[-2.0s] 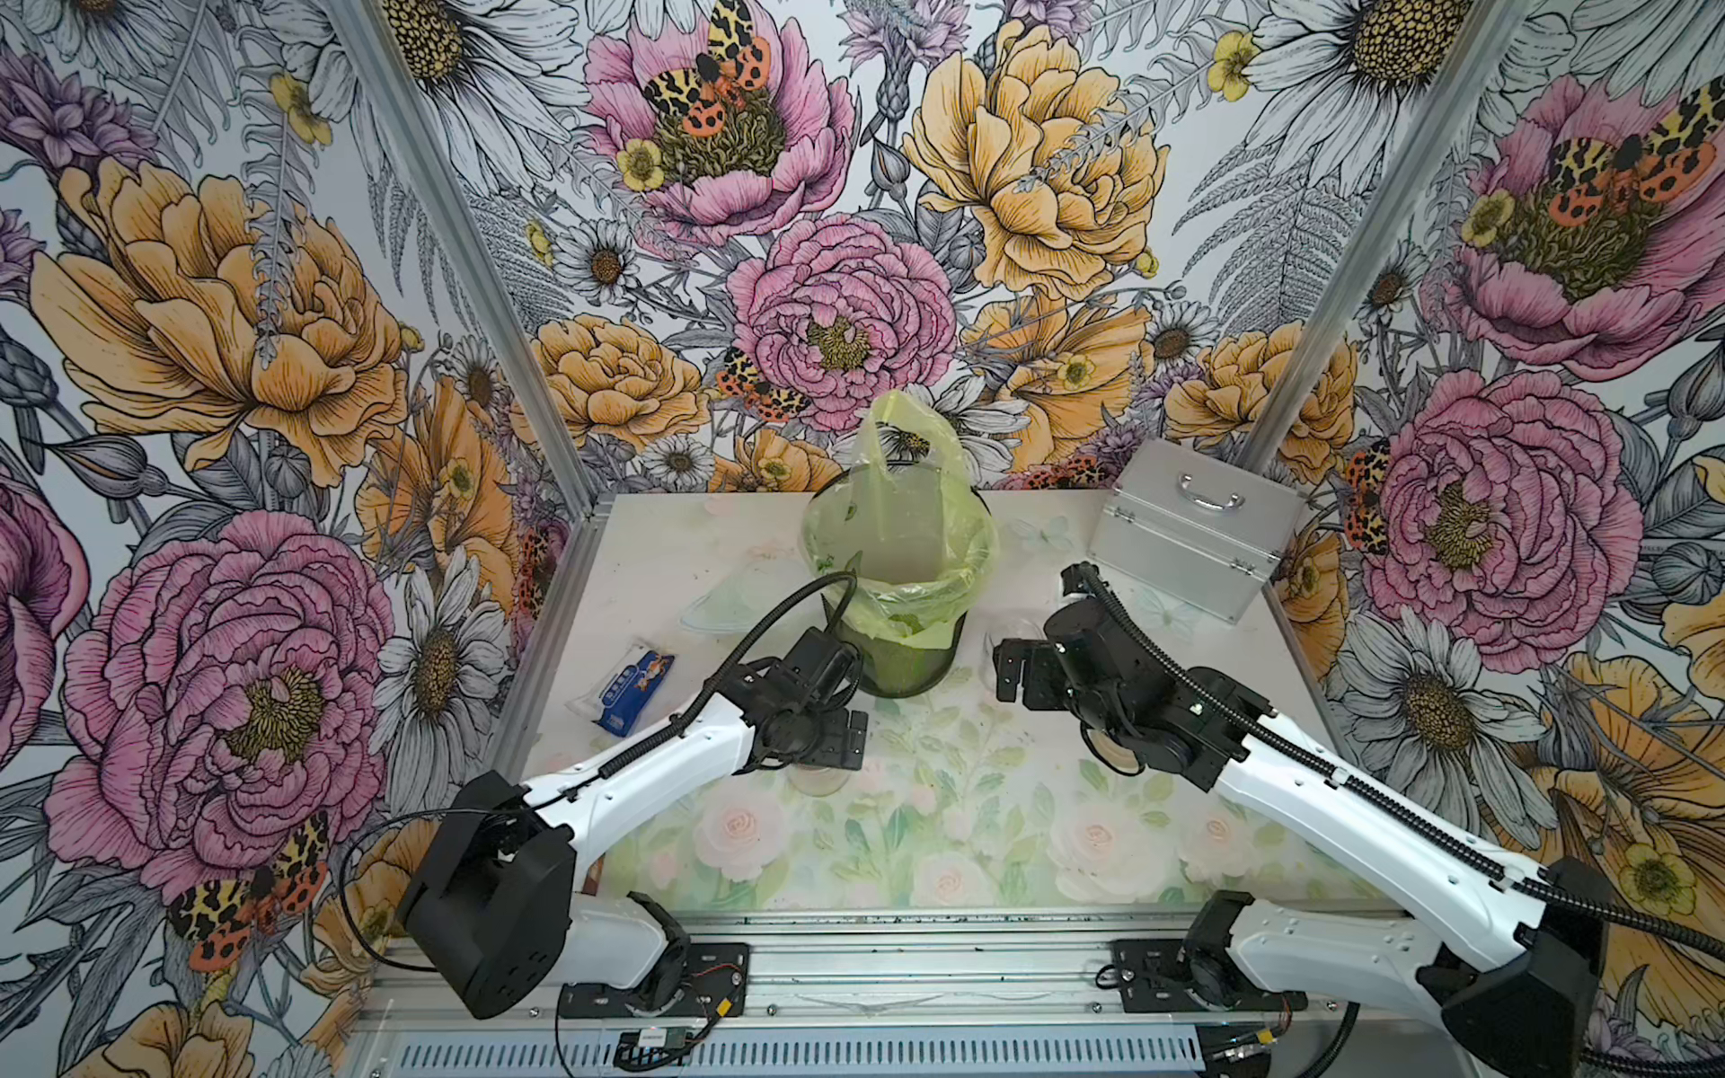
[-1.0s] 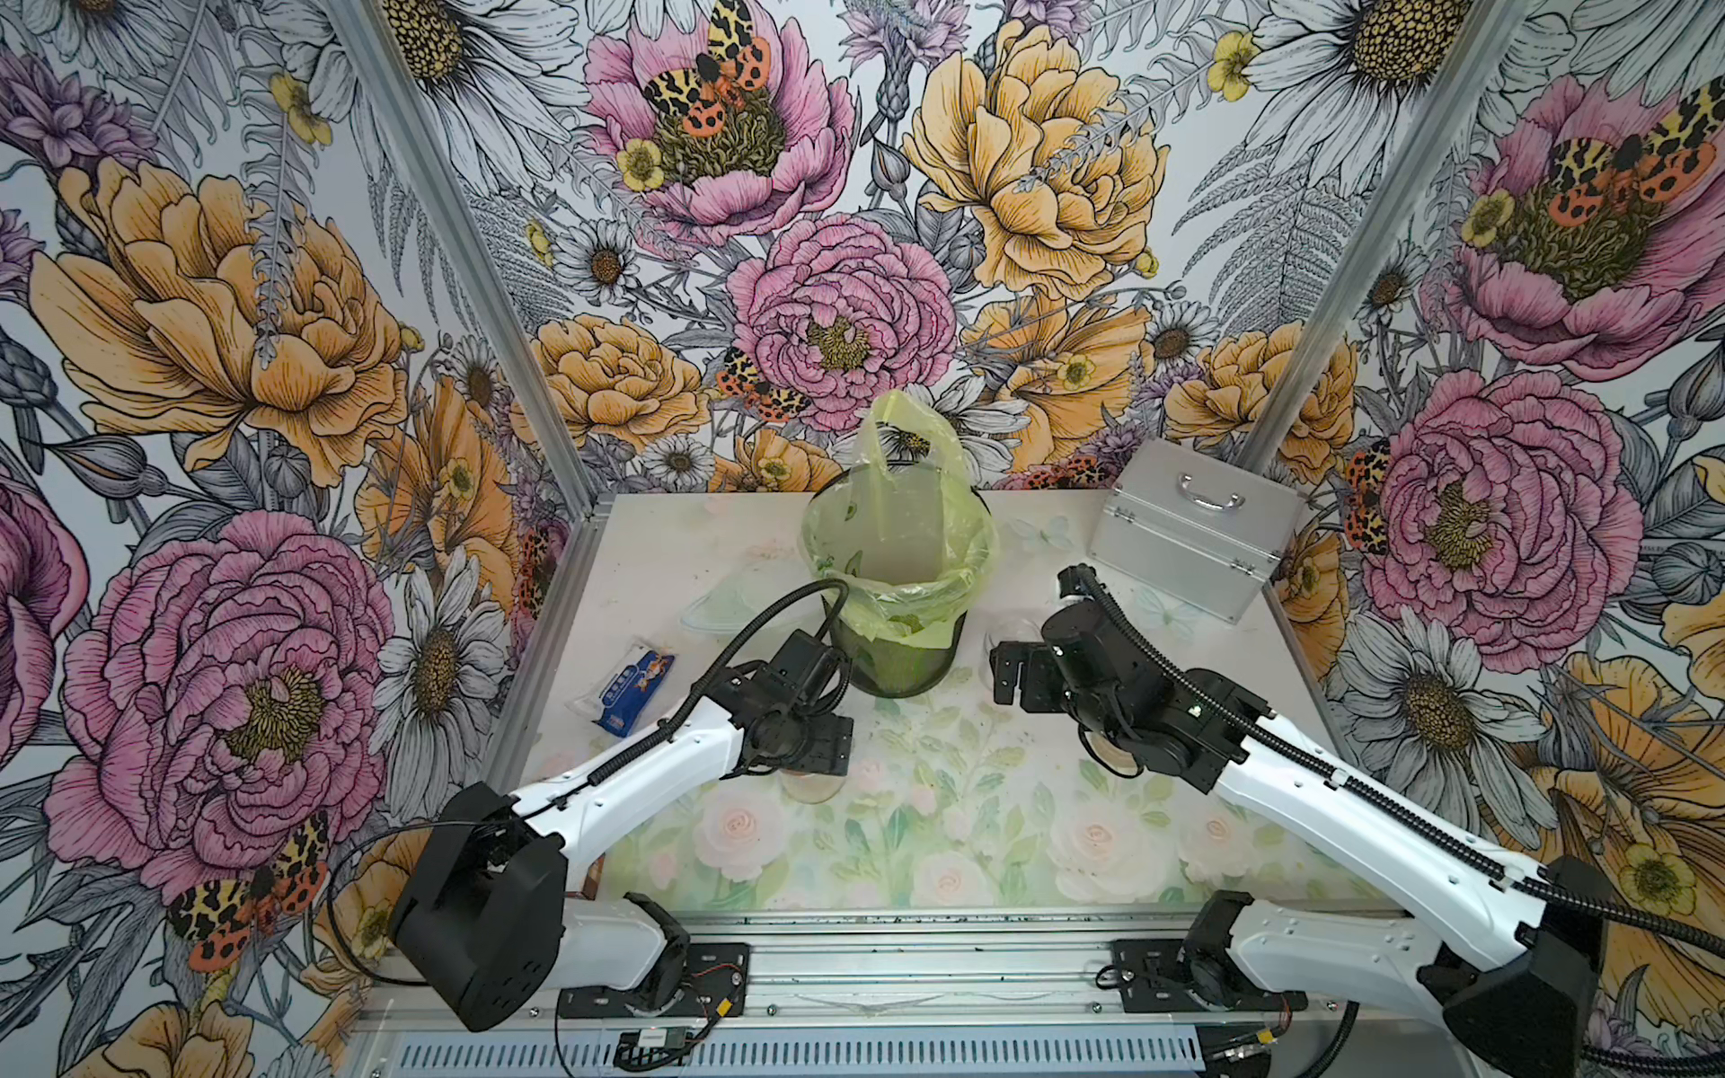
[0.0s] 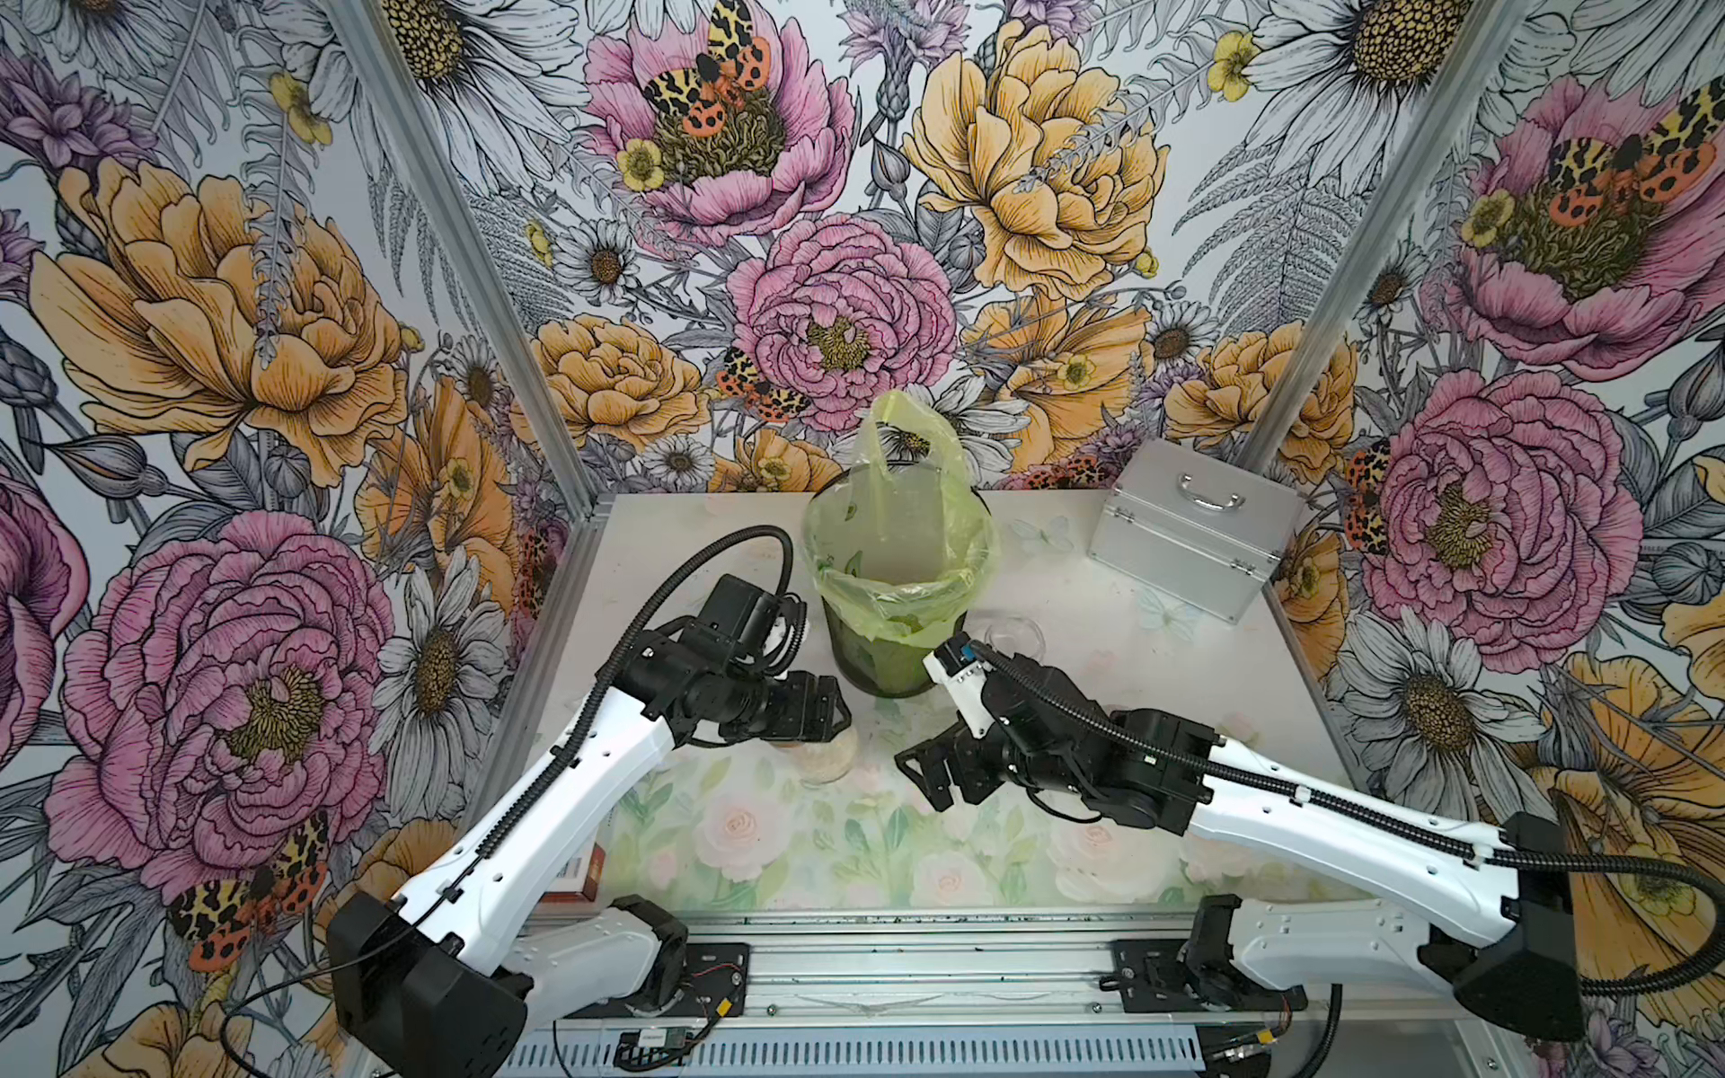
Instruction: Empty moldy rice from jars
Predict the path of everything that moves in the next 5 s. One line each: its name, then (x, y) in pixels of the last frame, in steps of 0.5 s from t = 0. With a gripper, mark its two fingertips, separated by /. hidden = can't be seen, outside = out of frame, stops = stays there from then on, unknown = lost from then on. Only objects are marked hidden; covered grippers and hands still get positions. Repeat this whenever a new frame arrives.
robot's right gripper: (898, 761)/(957, 719) (857, 788)/(909, 727) (821, 799)/(870, 730) (792, 777)/(846, 709) (787, 762)/(843, 696) (814, 769)/(869, 703) (834, 787)/(884, 722) (826, 777)/(877, 708) (816, 775)/(868, 708) (814, 757)/(864, 698) (816, 754)/(862, 699)

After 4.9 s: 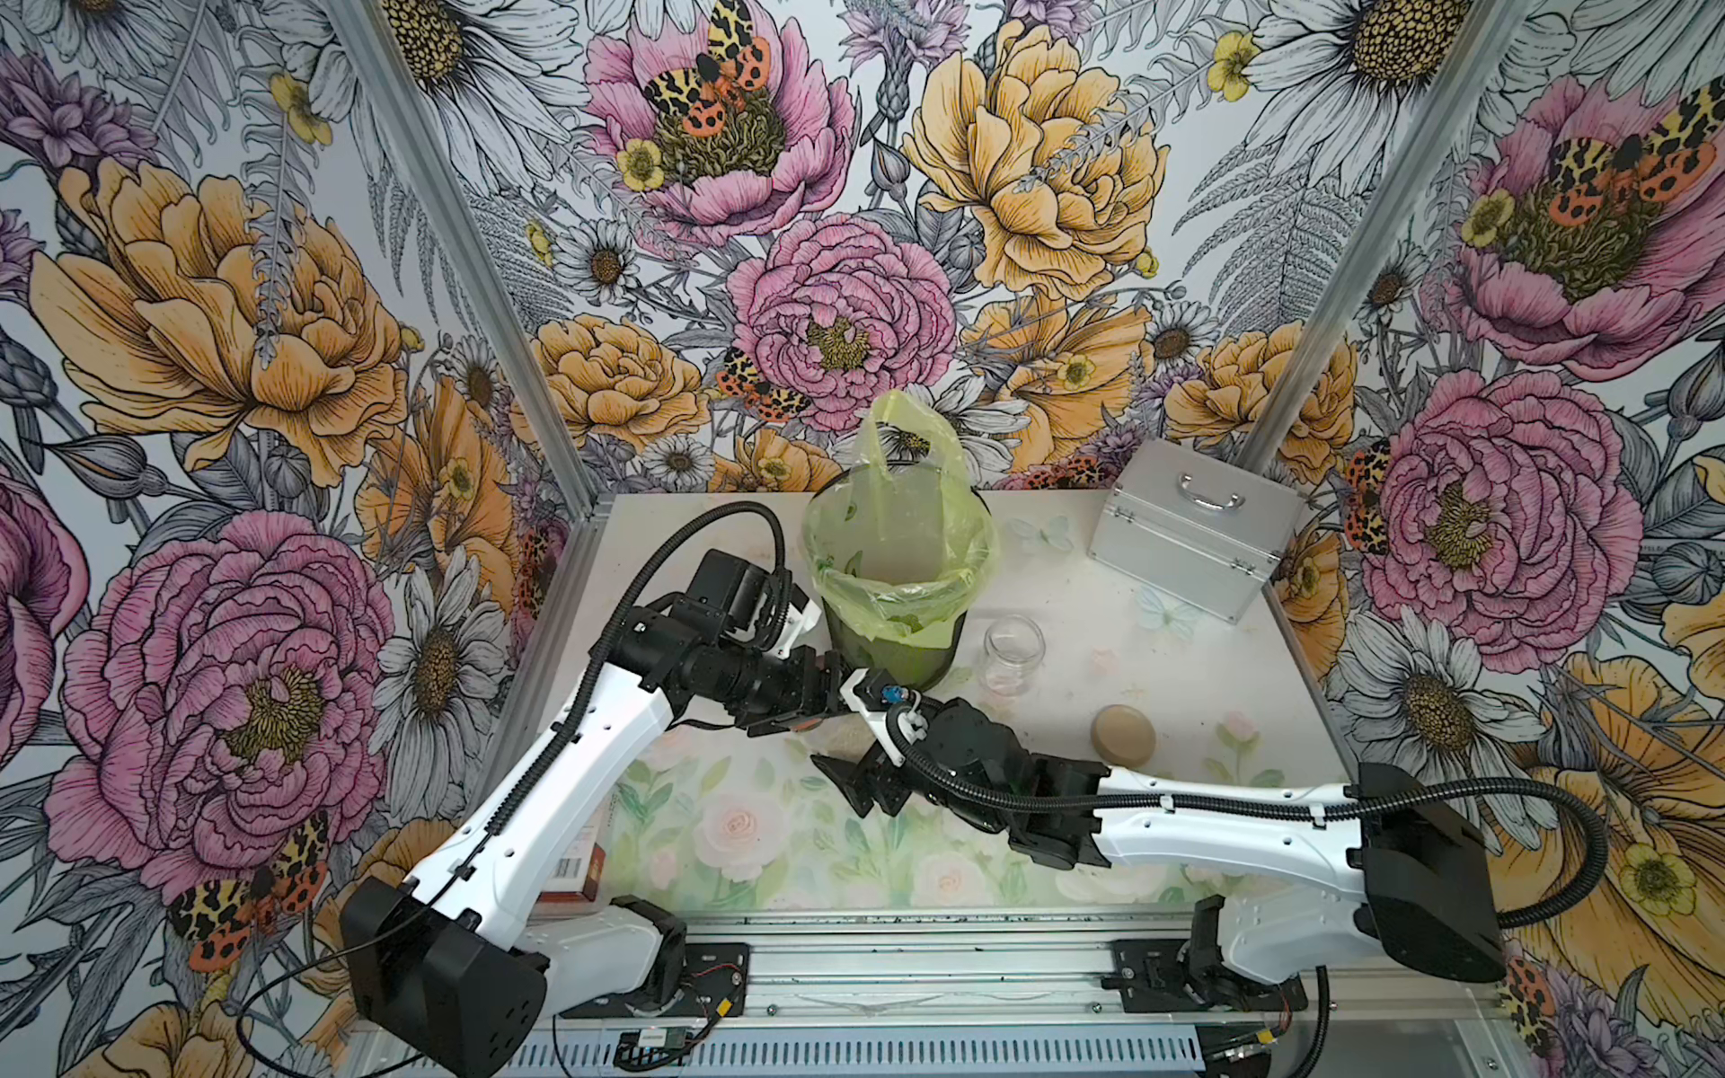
clear glass jar: (838, 733) (841, 725) (841, 719) (841, 718) (845, 713) (857, 699) (864, 691) (867, 684) stops
red-brown jar lid: (809, 703) (814, 693) (814, 687) (814, 685) (820, 680) (831, 668) (837, 661) (840, 655) (843, 645) stops
robot's left gripper: (817, 720)/(872, 704) (818, 711)/(872, 695) (819, 704)/(873, 688) (819, 703)/(874, 686) (814, 688)/(872, 668) (794, 667)/(848, 637) (796, 663)/(845, 623) (810, 653)/(849, 629) (823, 614)/(850, 599) (834, 622)/(858, 607) (843, 631)/(868, 617)
robot's right gripper: (816, 754)/(862, 698) (815, 745)/(863, 692) (815, 737)/(865, 686) (816, 737)/(865, 686) (821, 740)/(869, 689) (838, 731)/(888, 682) (844, 726)/(894, 679) (851, 728)/(900, 679) (850, 710)/(901, 660) stops

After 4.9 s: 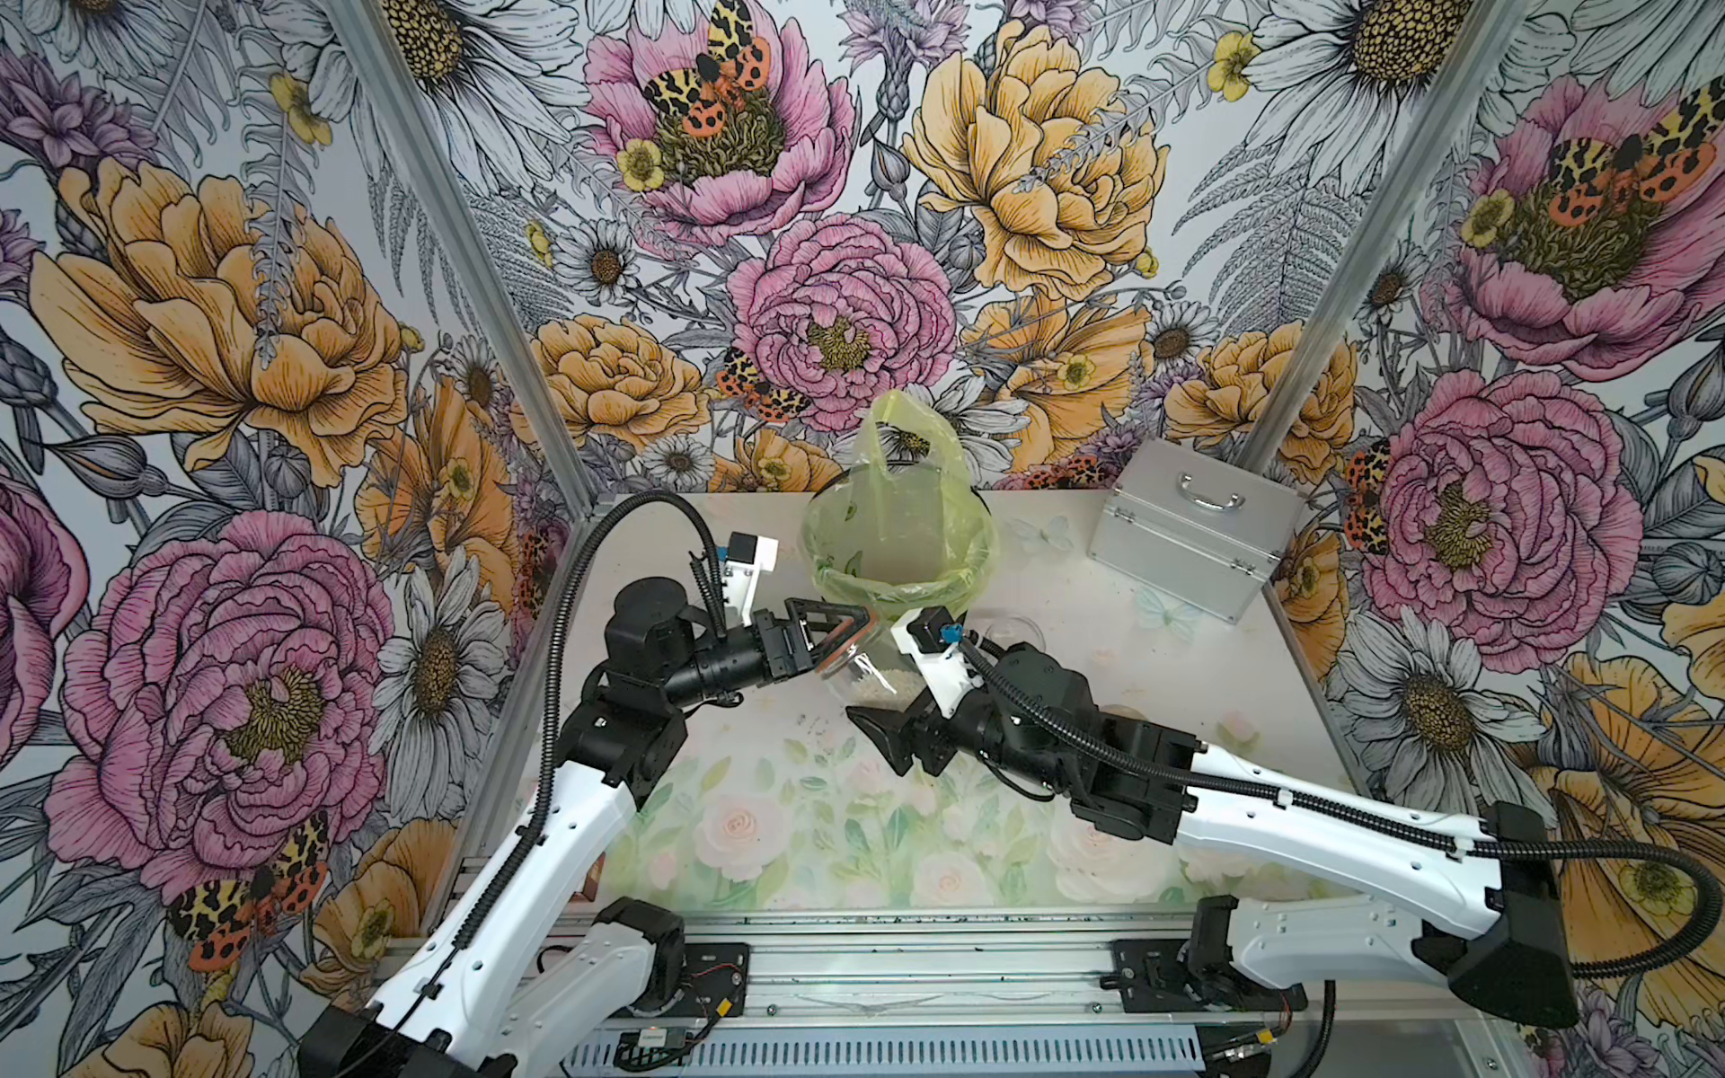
clear glass jar: (871, 671) (869, 671) (865, 673) (862, 669) (866, 664) (874, 660) (884, 643) (885, 624) (889, 606) (896, 586) (904, 567)
red-brown jar lid: (844, 641) (840, 639) (837, 626) (828, 622) (808, 625) (772, 637) hidden hidden hidden hidden (717, 738)
robot's left gripper: (842, 631)/(867, 617) (842, 631)/(864, 619) (836, 626)/(868, 605) (822, 634)/(863, 609) (804, 631)/(844, 603) (760, 631)/(798, 599) (713, 700)/(760, 662) (650, 728)/(708, 693) (660, 745)/(718, 718) (678, 735)/(744, 705) (683, 721)/(750, 689)
robot's right gripper: (850, 708)/(900, 656) (850, 708)/(900, 656) (842, 708)/(892, 655) (841, 704)/(891, 650) (843, 697)/(894, 644) (855, 692)/(907, 639) (866, 692)/(919, 640) (862, 658)/(918, 609) (862, 653)/(918, 606) (878, 635)/(936, 593) (881, 603)/(942, 565)

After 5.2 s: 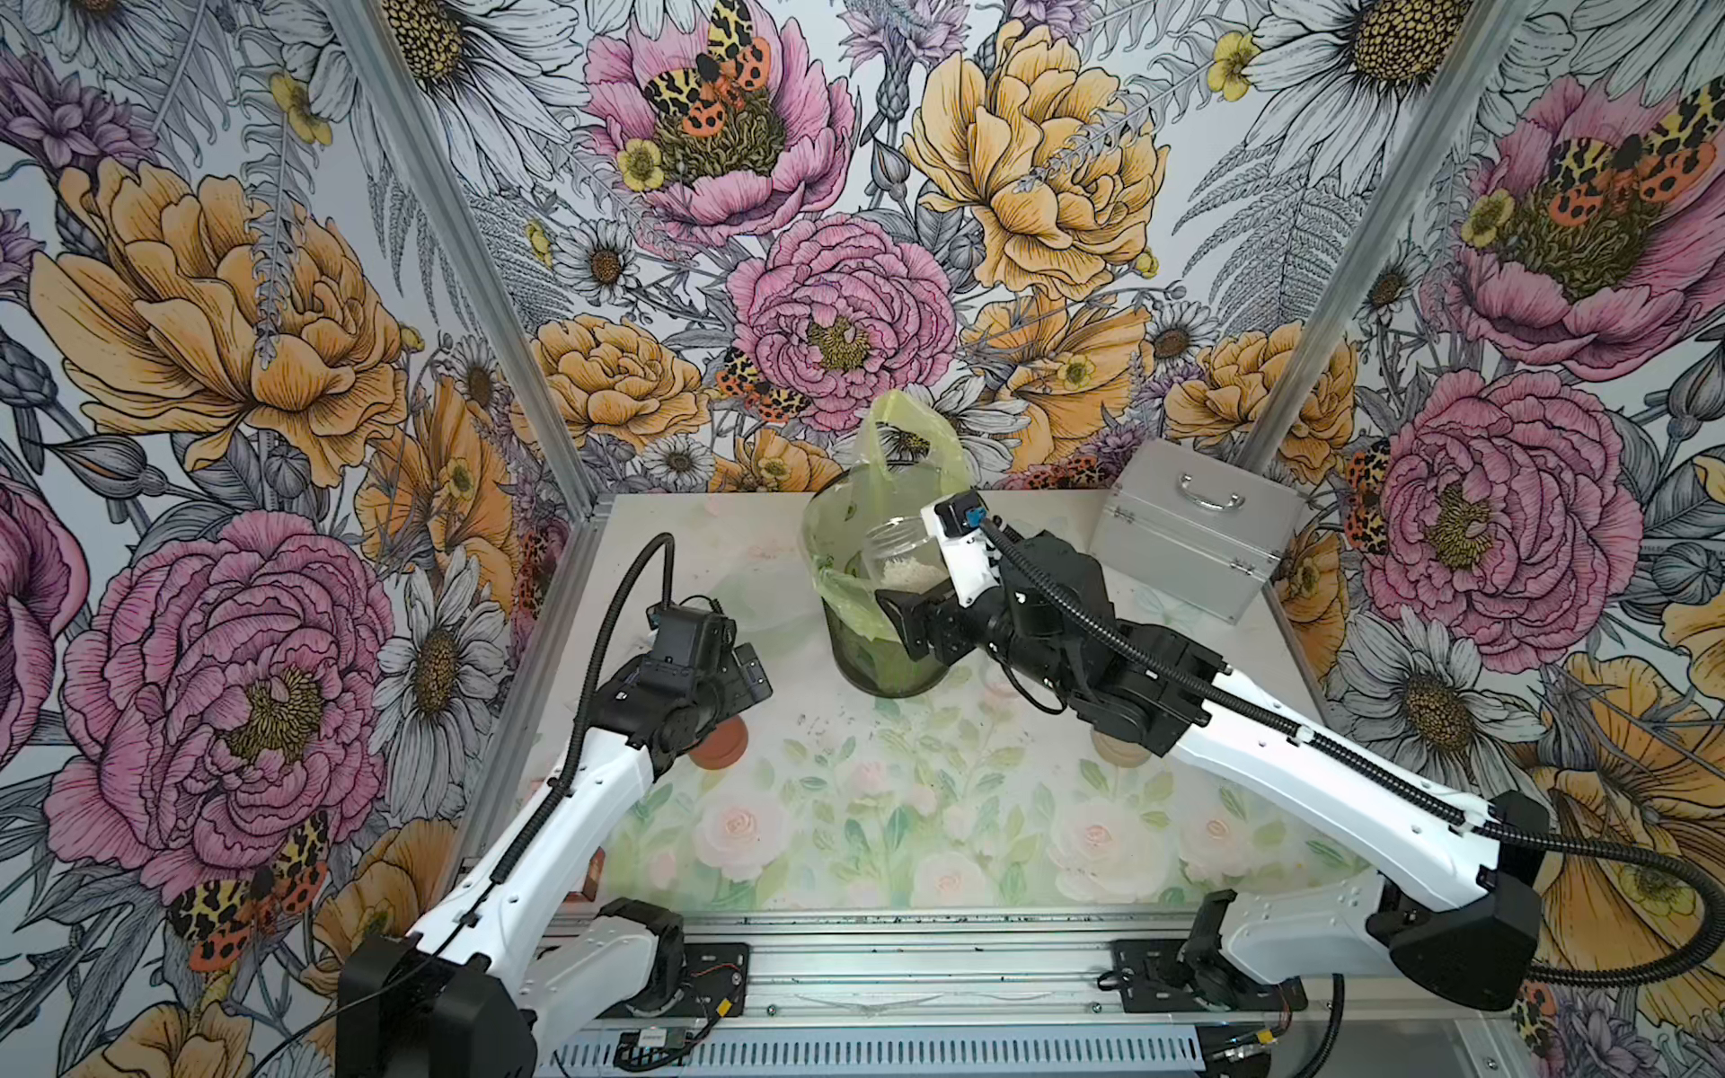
clear glass jar: (906, 558) (919, 526) (924, 512) (913, 520) (900, 526) (885, 532) (873, 531) (881, 525) (899, 522) (909, 510) (916, 475)
robot's right gripper: (881, 591)/(943, 556) (889, 558)/(953, 533) (884, 542)/(947, 538) (863, 524)/(919, 546) (869, 500)/(916, 544) (865, 495)/(901, 555) (859, 488)/(885, 557) (870, 493)/(890, 565) (889, 486)/(907, 561) (895, 486)/(912, 556) (905, 438)/(917, 513)

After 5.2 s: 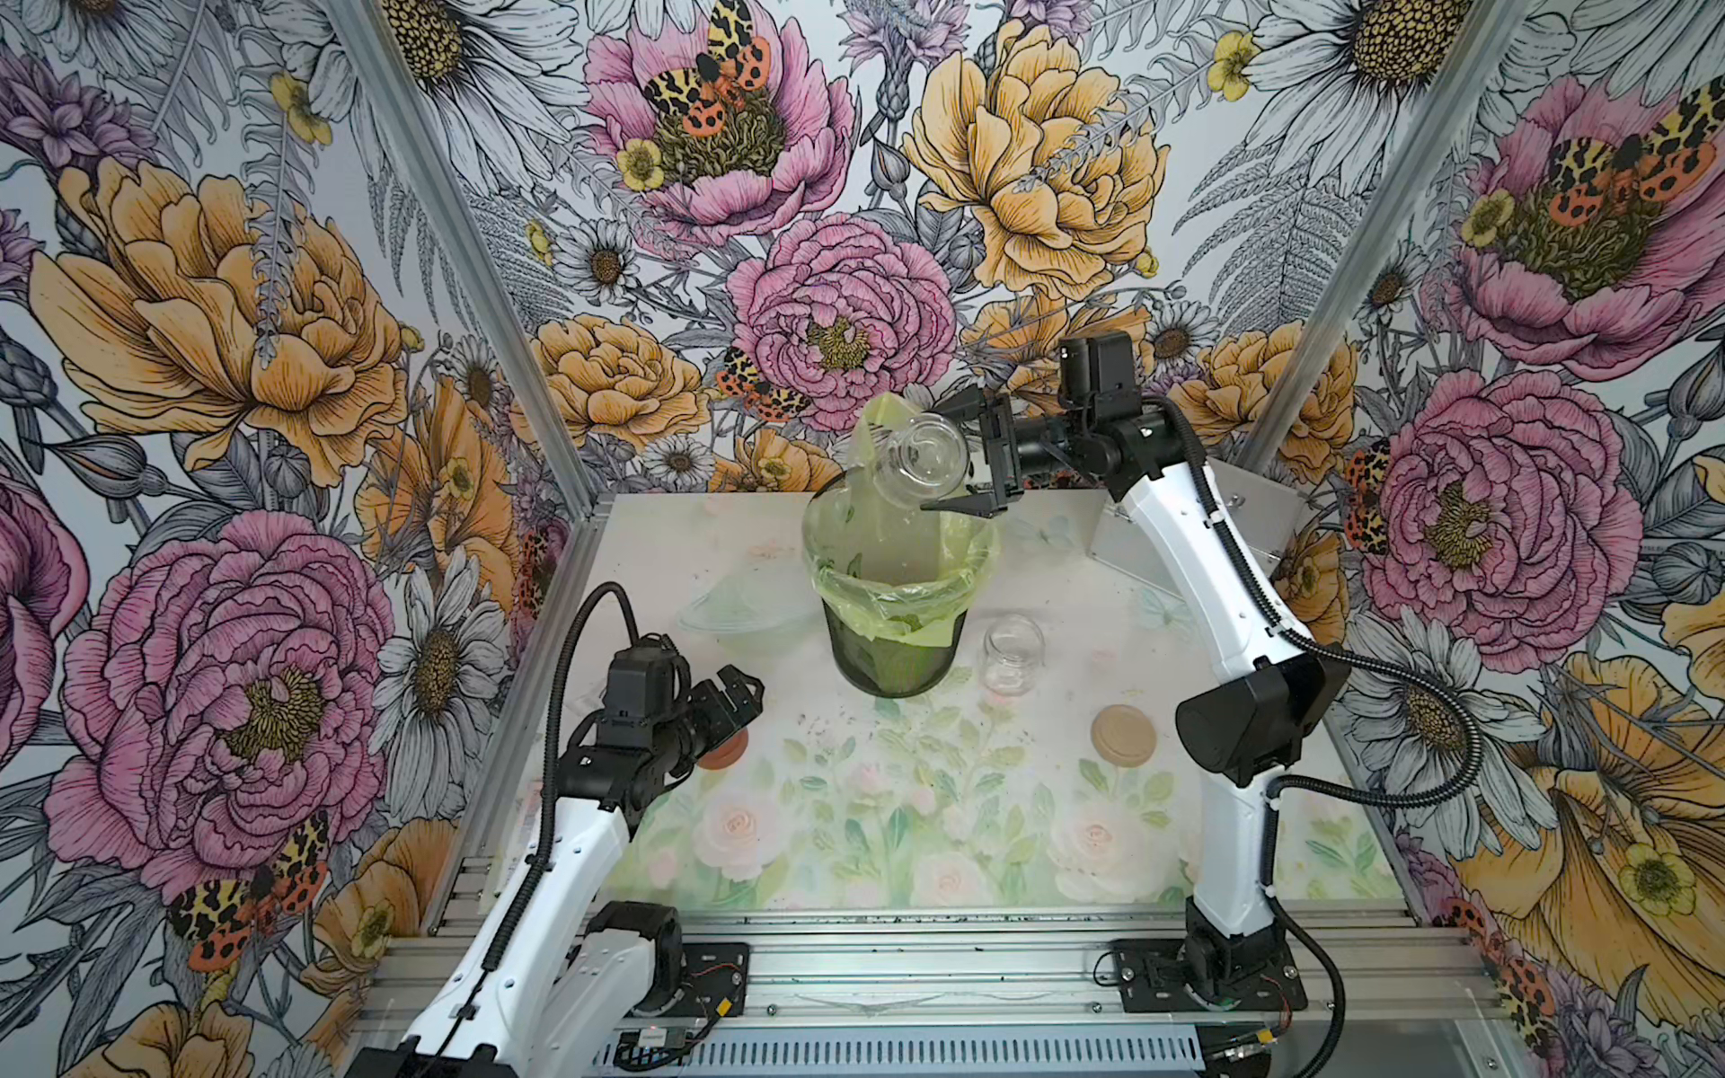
clear glass jar: (919, 461) (928, 450) (932, 471) (923, 470) (916, 478) (914, 493) (918, 482) (921, 473) (919, 486) (916, 499) (906, 501)
robot's right gripper: (912, 425)/(923, 502) (917, 417)/(930, 493) (914, 448)/(929, 518) (914, 449)/(927, 520) (904, 460)/(918, 531) (904, 456)/(918, 529) (906, 485)/(923, 554) (897, 439)/(910, 511) (904, 433)/(916, 507) (902, 475)/(918, 546) (891, 479)/(909, 549)

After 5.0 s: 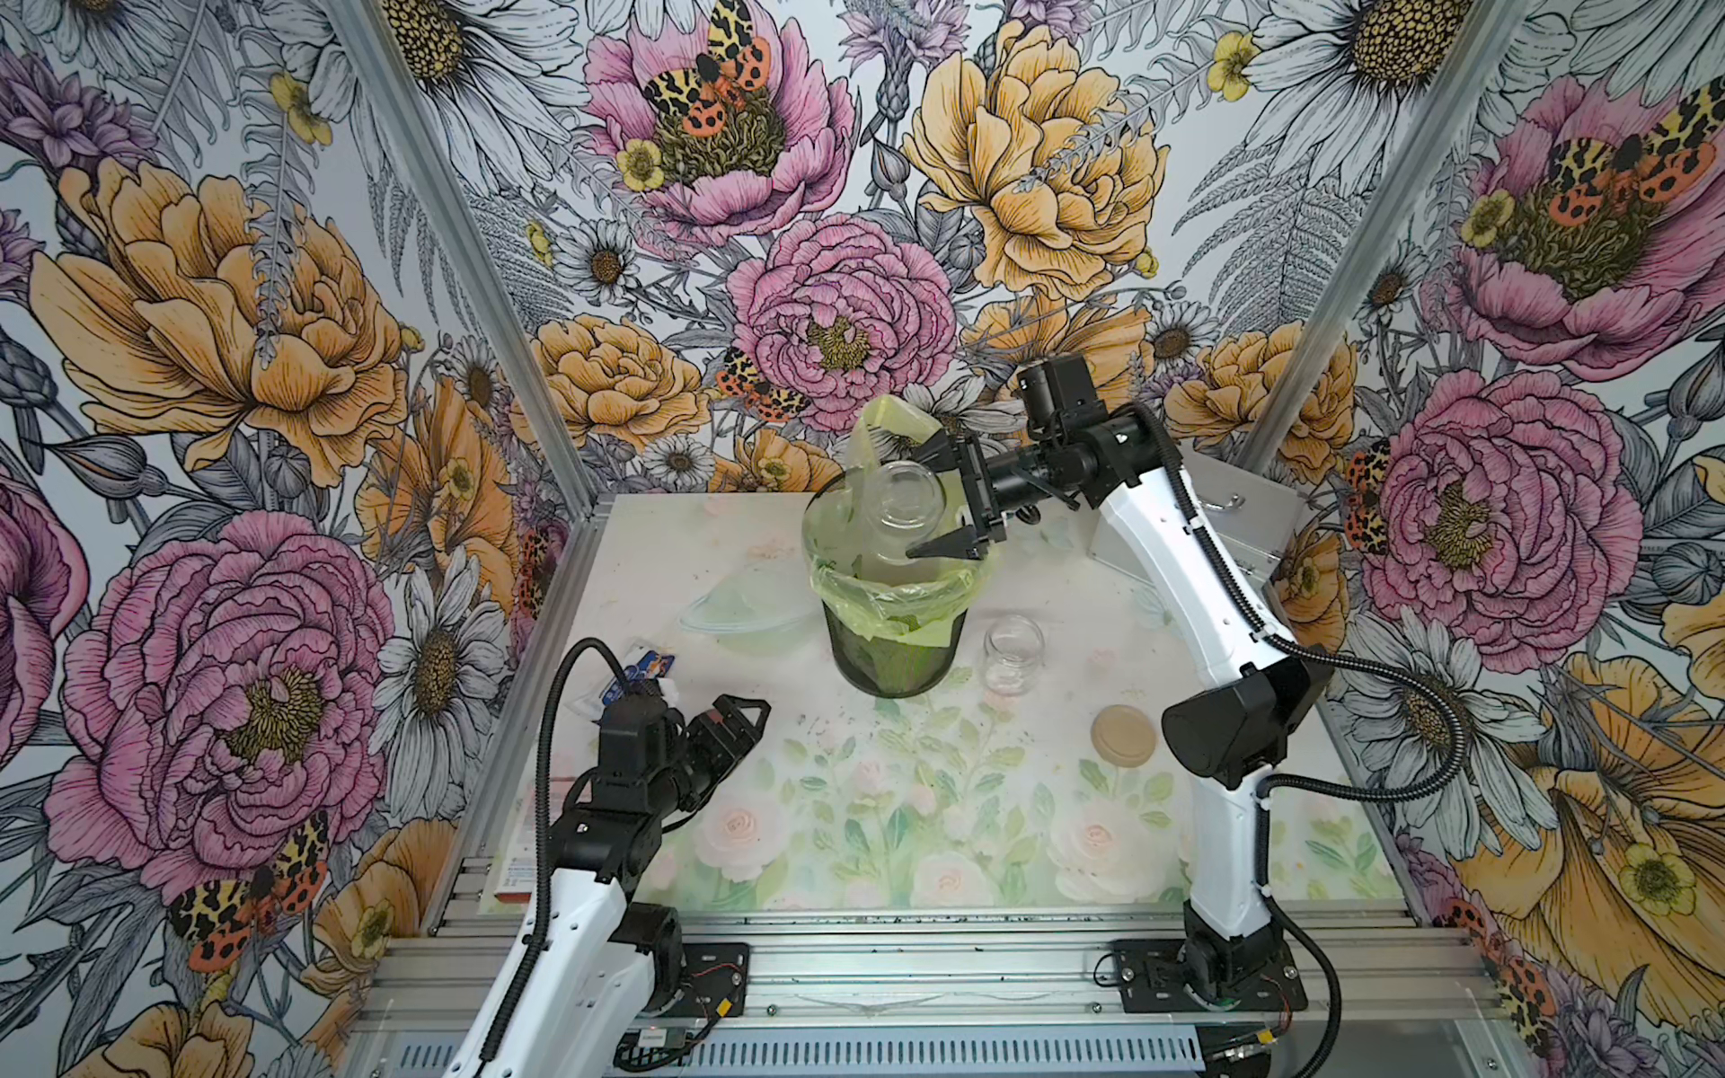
clear glass jar: (906, 501) (911, 480) (909, 480) (906, 485) (908, 502) (899, 528) (881, 563) (883, 613) (902, 675) (921, 737) (941, 757)
robot's left gripper: (728, 754)/(766, 707) (728, 767)/(765, 719) (728, 779)/(760, 729) (726, 750)/(765, 703) (732, 701)/(777, 661) (740, 669)/(786, 629) (751, 654)/(800, 622) (760, 660)/(813, 643) (768, 679)/(823, 668) (782, 702)/(836, 699) (810, 735)/(866, 739)
robot's right gripper: (891, 479)/(909, 549) (896, 455)/(912, 527) (899, 465)/(917, 537) (897, 455)/(915, 528) (897, 456)/(920, 523) (859, 508)/(902, 540) (843, 587)/(900, 571) (862, 635)/(923, 605) (876, 712)/(937, 667) (895, 778)/(955, 730) (916, 794)/(976, 755)

